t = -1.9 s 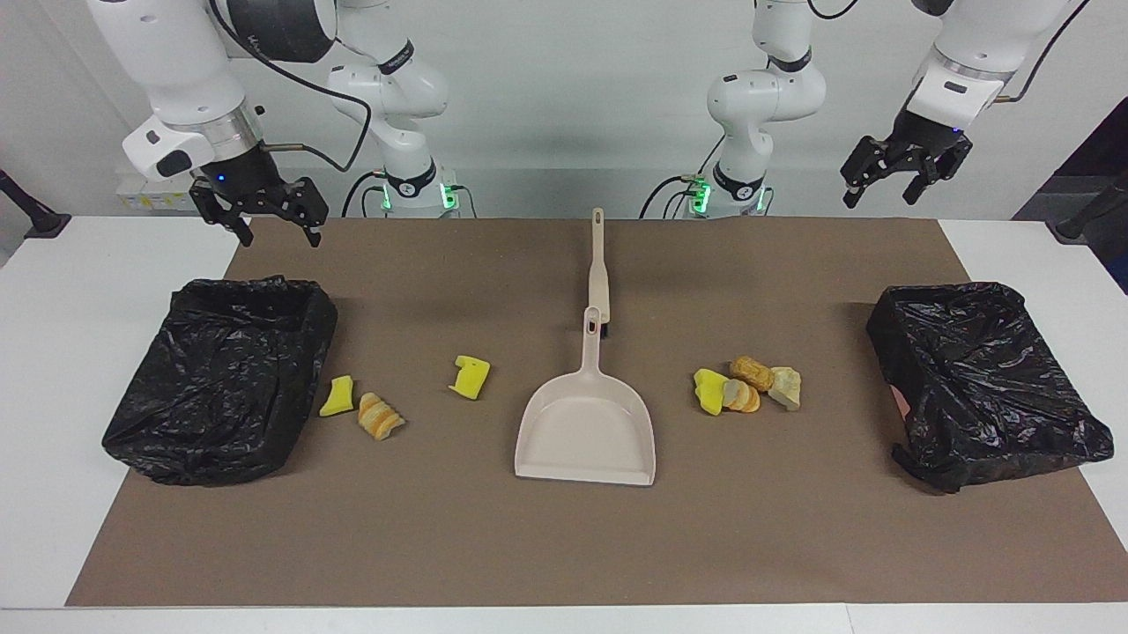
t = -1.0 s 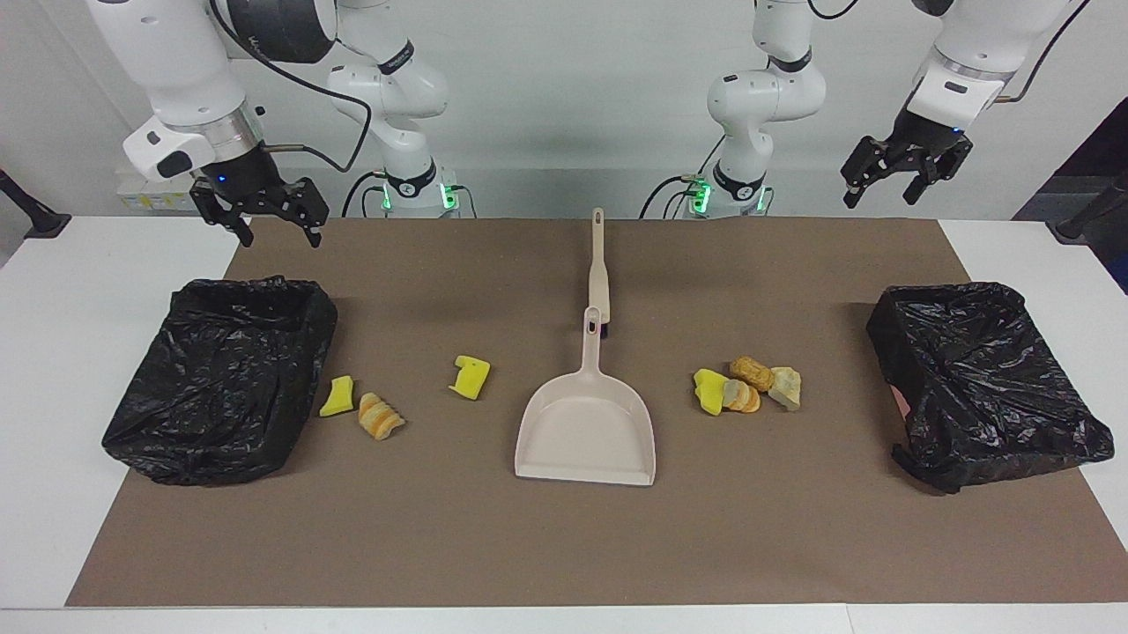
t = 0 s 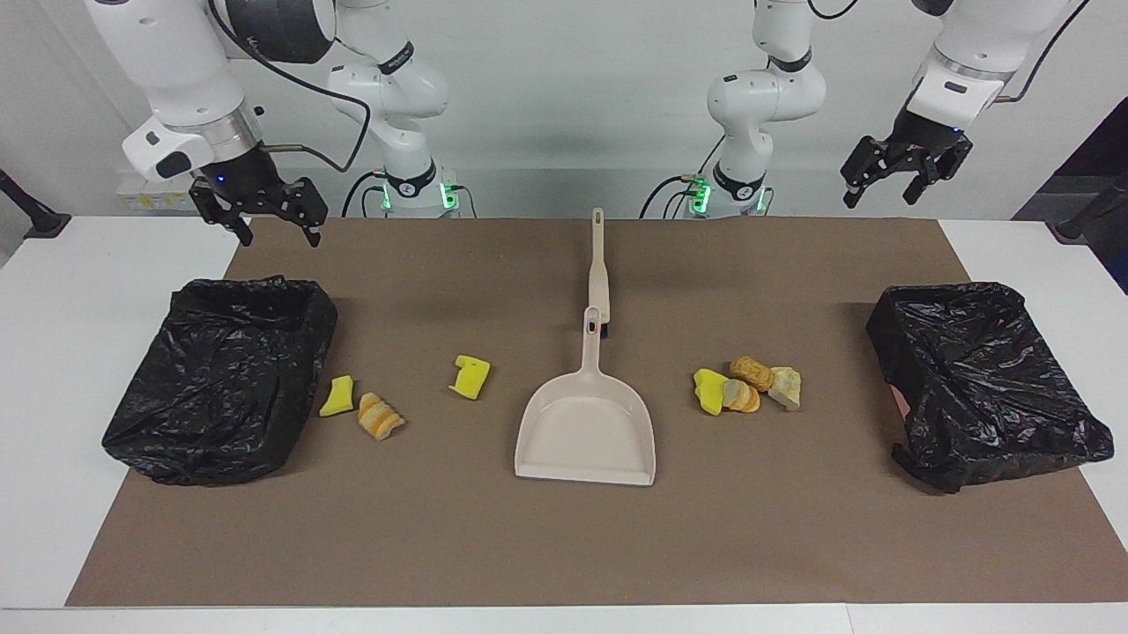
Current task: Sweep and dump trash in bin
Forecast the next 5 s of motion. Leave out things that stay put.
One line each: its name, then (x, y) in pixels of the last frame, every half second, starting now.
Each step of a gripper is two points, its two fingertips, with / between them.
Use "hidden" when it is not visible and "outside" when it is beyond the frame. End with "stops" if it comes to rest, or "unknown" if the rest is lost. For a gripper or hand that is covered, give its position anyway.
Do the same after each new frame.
beige hand brush: (599, 275) (599, 275) (599, 275) (599, 275) (599, 275) hidden hidden hidden (678, 286) (771, 309) (839, 346)
robot's left gripper: (855, 203)/(910, 199) (853, 203)/(909, 199) (770, 237)/(826, 240) (638, 232)/(687, 238) (580, 242)/(621, 249) (580, 243)/(617, 249) (593, 251)/(605, 253) (606, 249)/(617, 250) (666, 244)/(678, 245) (759, 273)/(772, 273) (813, 313)/(825, 310)
robot's right gripper: (251, 242)/(314, 243) (265, 249)/(327, 248) (344, 295)/(404, 287) (447, 353)/(502, 346) (535, 370)/(587, 368) (566, 374)/(615, 373) (565, 361)/(605, 363) (569, 353)/(597, 354) (572, 343)/(589, 343) (553, 347)/(569, 341) (521, 340)/(534, 330)

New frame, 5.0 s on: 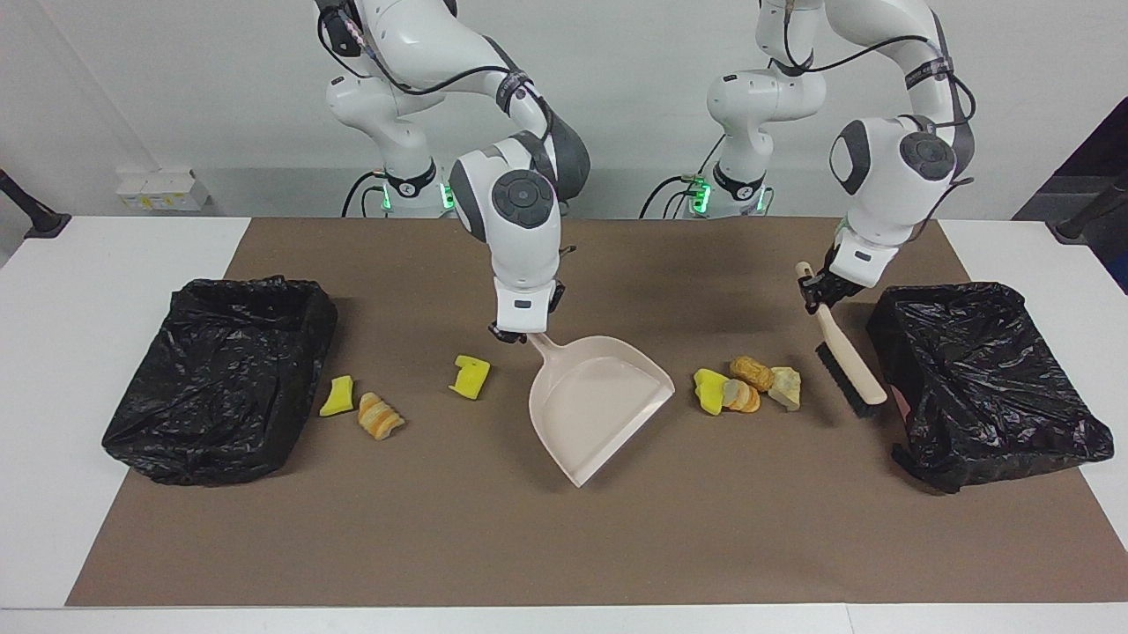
beige dustpan: (592, 398) (574, 376) (574, 369) (584, 370) stops
beige hand brush: (841, 345) (802, 362) (751, 360) (693, 354) (656, 344) (665, 322) (692, 301) (659, 305) (642, 322) (693, 347) (753, 416)
yellow sponge piece: (708, 391) (703, 394) (677, 409) (656, 428) (654, 440) (657, 443) (669, 421) (672, 423) (682, 438) (687, 447) (687, 447)
striped bread piece: (740, 396) (735, 398) (712, 409) (680, 412) (654, 417) (653, 415) (665, 386) (666, 384) (658, 406) (671, 420) (665, 388)
brown bread roll: (751, 373) (742, 372) (705, 367) (662, 350) (649, 337) (649, 338) (649, 337) (632, 342) (605, 347) stops
pale crusted bread chunk: (784, 387) (774, 387) (733, 383) (675, 377) (626, 379) stops
robot's left gripper: (814, 311)/(826, 309) (778, 329)/(791, 328) (732, 327)/(744, 326) (679, 319)/(691, 319) (645, 312)/(656, 314) (659, 280)/(672, 282) (668, 270)/(678, 265) (636, 278)/(646, 276) (630, 291)/(642, 292) (696, 308)/(709, 310) (756, 377)/(771, 380)
robot's right gripper: (522, 340)/(536, 330) (497, 348)/(504, 334) (505, 351)/(508, 337) (514, 360)/(516, 346) stops

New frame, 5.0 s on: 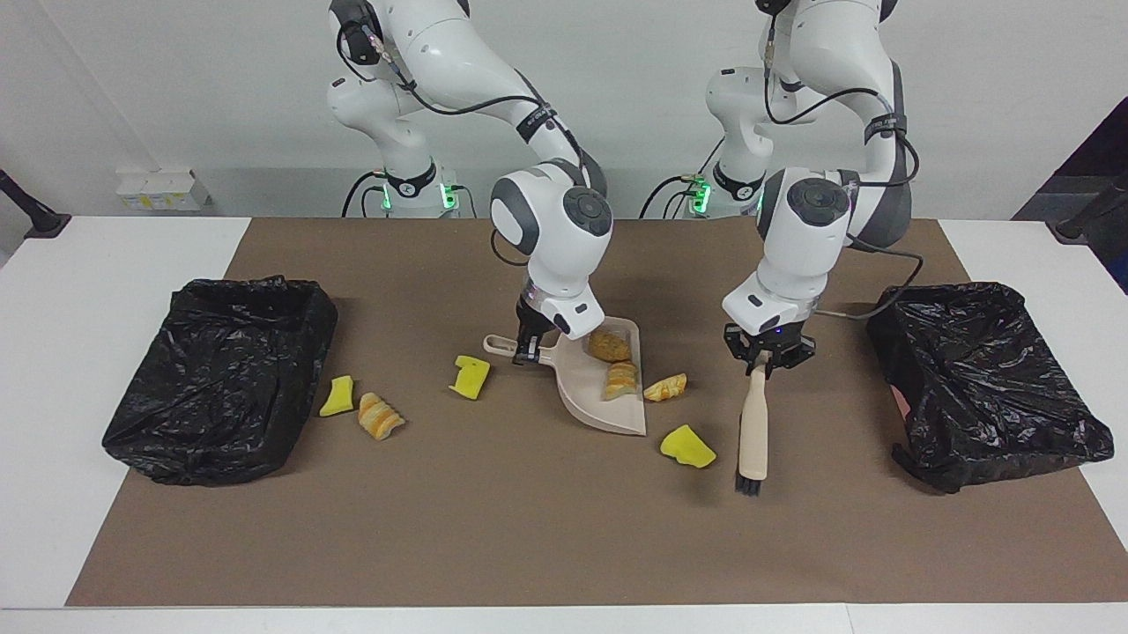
beige dustpan: (589, 372) (589, 372) (589, 373) (591, 377) (587, 384) (539, 374) (443, 355) (321, 338) (210, 335) (149, 352) (133, 351)
beige hand brush: (754, 416) (731, 419) (684, 374) (656, 341) (675, 324) (665, 303) (631, 288) (625, 287) stops
yellow sponge piece: (687, 447) (682, 446) (646, 421) (621, 409) (614, 416) (570, 409) (479, 390) (356, 373) (235, 371) (175, 393) (189, 395)
striped bread piece: (665, 387) (670, 401) (639, 383) (618, 376) (613, 385) (571, 375) (482, 353) (361, 336) (246, 336) (199, 362) (224, 368)
brown bread roll: (610, 347) (610, 347) (606, 344) (607, 345) (606, 353) (564, 340) (478, 316) (360, 299) (253, 297) (215, 320) (242, 327)
pale crusted bread chunk: (619, 380) (619, 380) (600, 372) (589, 369) (582, 375) (536, 364) (445, 344) (324, 329) (213, 324) (169, 343) (195, 355)
robot's left gripper: (753, 374)/(768, 377) (745, 383)/(758, 389) (699, 331)/(712, 335) (648, 300)/(660, 304) (661, 293)/(674, 293) (652, 255)/(664, 254) (611, 255)/(623, 255) (609, 258)/(621, 257) (609, 266)/(630, 264) (654, 306)/(697, 298) (746, 322)/(793, 317)
robot's right gripper: (519, 363)/(521, 349) (519, 363)/(521, 349) (519, 363)/(521, 349) (519, 369)/(520, 355) (516, 382)/(519, 368) (468, 377)/(471, 361) (362, 355)/(366, 338) (219, 347)/(224, 330) (75, 324)/(85, 307) (25, 323)/(40, 307) (25, 327)/(38, 310)

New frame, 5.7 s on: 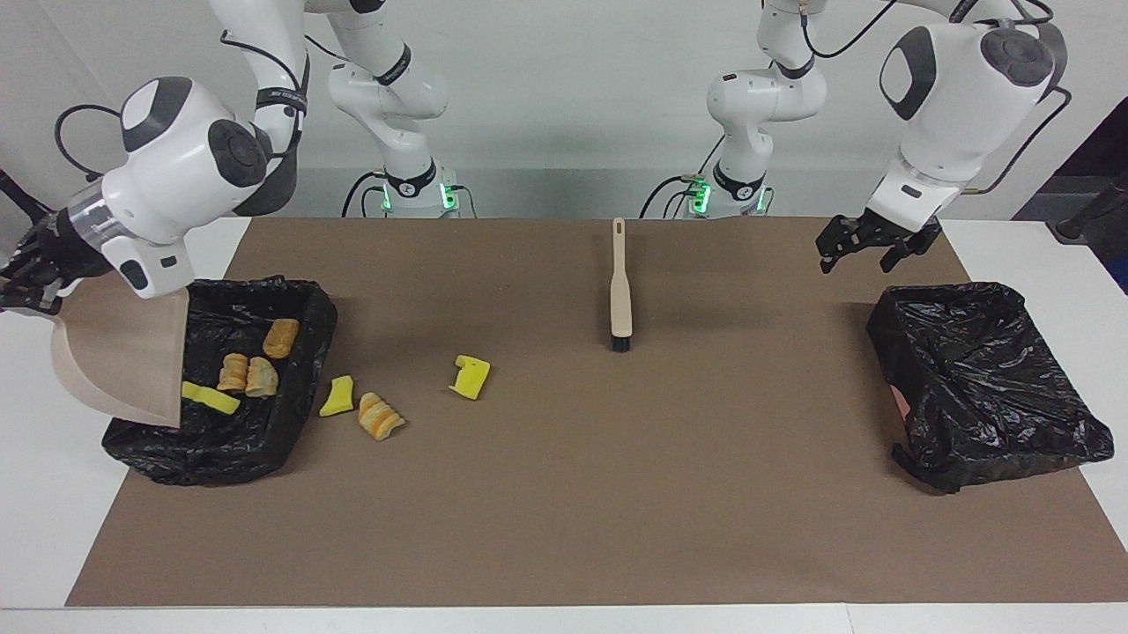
beige dustpan: (111, 349) (186, 332) (247, 336) (301, 379) (411, 391) (520, 400) (581, 438) (597, 463) stops
robot's left gripper: (831, 268)/(887, 266) (861, 239)/(919, 235) (862, 223)/(921, 219) stops
robot's right gripper: outside (66, 312)/(70, 292) (137, 323)/(144, 305) (214, 318)/(232, 306) (376, 309)/(395, 304) (513, 311)/(531, 310) (567, 367)/(584, 366) (582, 388)/(601, 387) (564, 378)/(617, 374) (473, 355)/(533, 346) (349, 347)/(417, 341)

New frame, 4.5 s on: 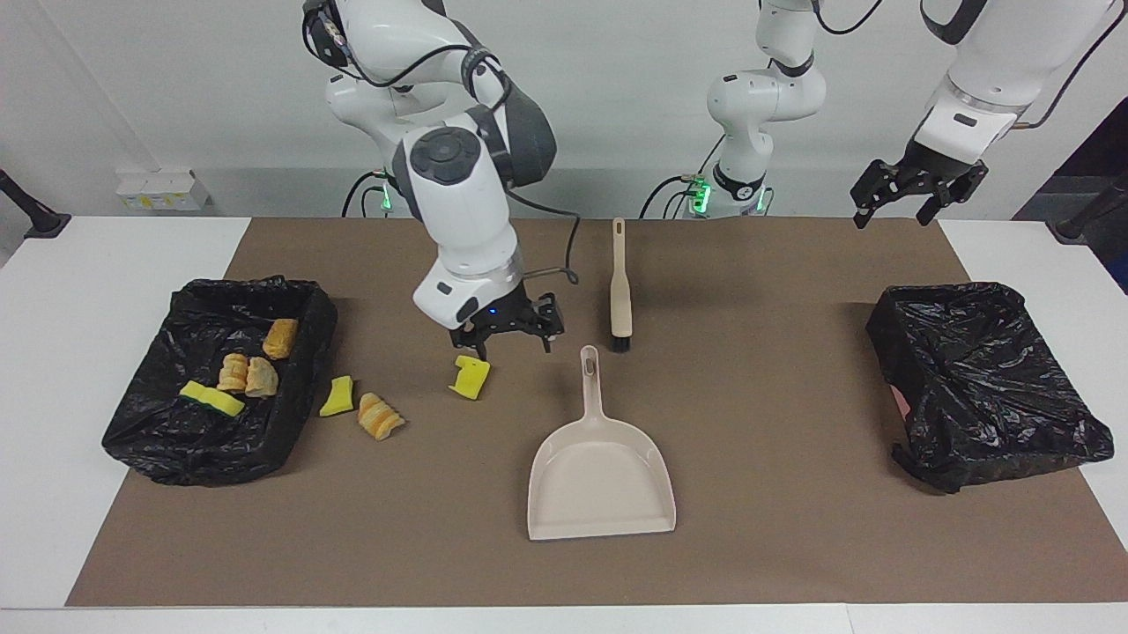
beige dustpan: (599, 467) (599, 467) (599, 467) (599, 467) (599, 467) (599, 467) (599, 467) (605, 470) (644, 464) (702, 415) (729, 388)
robot's left gripper: (865, 223)/(923, 219) (864, 222)/(923, 219) (815, 261)/(877, 260) (688, 333)/(745, 335) (575, 375)/(627, 382) (567, 387)/(617, 394) (577, 388)/(607, 392) (598, 393)/(615, 395) (686, 381)/(702, 390) (778, 355)/(790, 369) (803, 353)/(811, 368)
robot's right gripper: (485, 357)/(544, 349) (360, 349)/(427, 342) (248, 320)/(319, 317) (225, 267)/(294, 267) (246, 251)/(312, 249) (258, 250)/(323, 246) (267, 260)/(331, 256) (316, 267)/(377, 258) (424, 286)/(476, 273) (517, 267)/(566, 263) (577, 256)/(621, 261)

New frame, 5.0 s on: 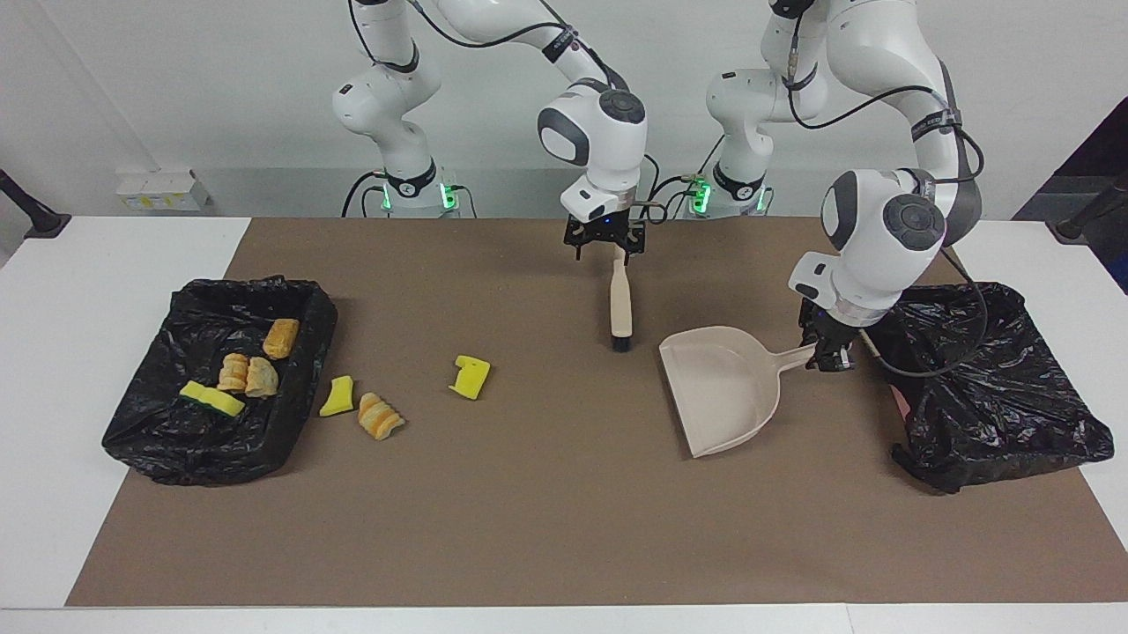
beige dustpan: (731, 386) (738, 376) (738, 373) (737, 374) (726, 377) (688, 374) (645, 366) (631, 365) stops
beige hand brush: (620, 287) (620, 287) (620, 287) (620, 287) (608, 287) (557, 296) (440, 323) (351, 347) (326, 362) (366, 377) (430, 382)
small yellow sponge wedge: (337, 396) (337, 396) (337, 396) (337, 396) (337, 396) (337, 396) (337, 396) (337, 396) (340, 397) (379, 404) (449, 405)
striped croissant piece: (379, 416) (379, 416) (379, 416) (379, 416) (379, 416) (379, 416) (379, 416) (379, 416) (381, 416) (407, 424) (458, 442)
robot's left gripper: (806, 352)/(813, 367) (814, 343)/(821, 357) (814, 341)/(820, 355) (812, 341)/(818, 355) (810, 341)/(817, 355) (756, 337)/(763, 351) (715, 330)/(722, 343) (692, 326)/(699, 339) stops
robot's right gripper: (580, 258)/(623, 263) (592, 262)/(629, 265) (606, 261)/(630, 261) (611, 259)/(629, 259) (611, 257)/(622, 257) (557, 258)/(570, 259) (448, 281)/(462, 285) (340, 309)/(353, 314) (333, 324)/(346, 328) (365, 344)/(378, 347) (439, 345)/(452, 345)

